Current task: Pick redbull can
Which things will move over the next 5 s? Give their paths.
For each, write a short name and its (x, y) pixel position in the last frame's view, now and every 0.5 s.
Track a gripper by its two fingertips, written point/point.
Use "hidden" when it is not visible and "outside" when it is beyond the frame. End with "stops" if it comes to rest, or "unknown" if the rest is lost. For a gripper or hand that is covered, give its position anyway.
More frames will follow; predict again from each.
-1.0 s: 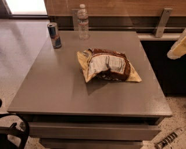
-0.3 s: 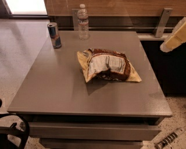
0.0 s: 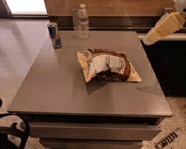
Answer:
robot gripper: (145, 42)/(175, 1) (122, 34)/(149, 2) (100, 29)/(124, 4) (93, 30)/(117, 7) (86, 31)/(111, 10) (79, 33)/(103, 13) (70, 38)/(92, 19) (62, 43)/(83, 25) (56, 47)/(76, 29) (51, 44)/(70, 27) (49, 43)/(69, 26)

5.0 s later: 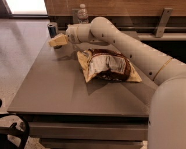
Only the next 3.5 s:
Red Bull can: (54, 36) (54, 36) (54, 36) (54, 36) (53, 36) (52, 37) (52, 32) (53, 26)
robot gripper: (49, 43)/(69, 26) (45, 42)/(67, 24) (43, 42)/(64, 23) (45, 38)/(56, 28) (46, 36)/(54, 29) (45, 36)/(53, 30) (46, 31)/(54, 24) (46, 26)/(55, 19)

